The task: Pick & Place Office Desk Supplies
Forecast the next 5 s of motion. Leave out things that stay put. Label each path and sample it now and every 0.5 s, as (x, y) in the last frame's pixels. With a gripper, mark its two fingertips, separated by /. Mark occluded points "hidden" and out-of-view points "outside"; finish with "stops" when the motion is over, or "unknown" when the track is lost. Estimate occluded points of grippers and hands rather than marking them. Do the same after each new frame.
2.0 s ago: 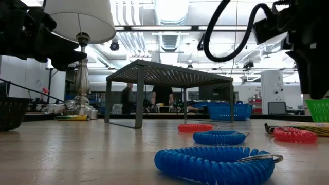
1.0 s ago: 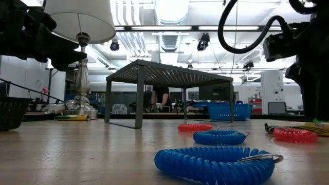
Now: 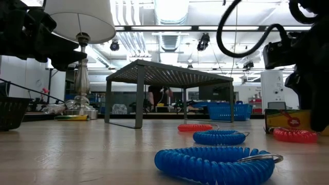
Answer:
yellow pencil box with red logo: (301, 122) (300, 122) (300, 122) (300, 119) (286, 92) (273, 64) (260, 37) (244, 56) (231, 75) (225, 91) (223, 96)
robot's right gripper: (319, 133)/(308, 131) (323, 142)/(314, 139) (319, 139)/(315, 137) (317, 134)/(314, 133) (297, 80)/(300, 81) (280, 44)/(283, 44) (259, 45)/(262, 45) (243, 60)/(245, 60) (230, 80)/(232, 80) (225, 97)/(227, 97) (223, 104)/(226, 104)

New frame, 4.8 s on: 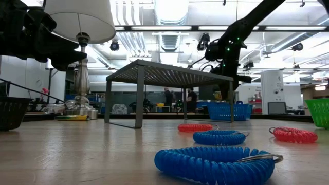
robot's right gripper: (223, 100)/(226, 100) (222, 109)/(225, 109) (221, 111)/(224, 111) (218, 111)/(223, 111) (218, 102)/(223, 102) (216, 80)/(221, 82) (212, 58)/(216, 59) (206, 50)/(210, 51) (220, 34)/(222, 37) (223, 26)/(224, 29) (222, 26)/(224, 29)

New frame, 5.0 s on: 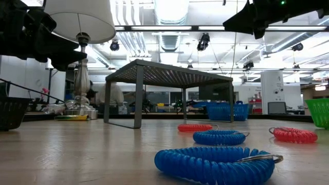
robot's left gripper: (87, 56)/(78, 48) (87, 56)/(78, 48) (86, 57)/(78, 47) (84, 53)/(77, 42) (94, 48)/(91, 40) (92, 57)/(93, 51) (73, 53)/(78, 49) (70, 73)/(76, 76) (69, 84)/(75, 89) (69, 100)/(74, 105) (73, 100)/(79, 105)

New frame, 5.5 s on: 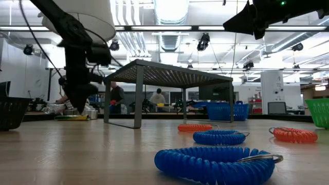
yellow and green Crayola box: (71, 118) (71, 118) (72, 118) (73, 118) (72, 118) (64, 116) stops
robot's left gripper: (76, 107)/(80, 112) (75, 116)/(78, 120) (76, 114)/(78, 117) (77, 115)/(78, 116) (77, 116)/(77, 116) (73, 121)/(73, 121) (72, 113)/(72, 113) (69, 95)/(72, 96) (64, 98)/(76, 99) (58, 110)/(69, 113) (58, 115)/(64, 116)

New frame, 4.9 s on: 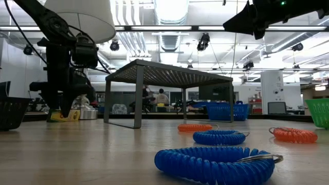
yellow and green Crayola box: (64, 116) (64, 115) (64, 114) (77, 91) (106, 56) (138, 34) (166, 27) (182, 31) (185, 31) stops
robot's left gripper: (57, 115)/(65, 116) (60, 115)/(62, 116) (59, 112)/(60, 113) (74, 91)/(75, 91) (105, 58)/(106, 57) (137, 36)/(137, 36) (167, 29)/(168, 28) (185, 38)/(185, 38) stops

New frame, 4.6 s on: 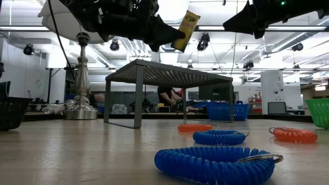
robot's right gripper: (222, 27)/(224, 30) (220, 26)/(222, 30) (212, 23)/(213, 27) (207, 23)/(208, 30) (194, 16)/(195, 23) (174, 19)/(176, 23) (180, 22)/(181, 26) stops

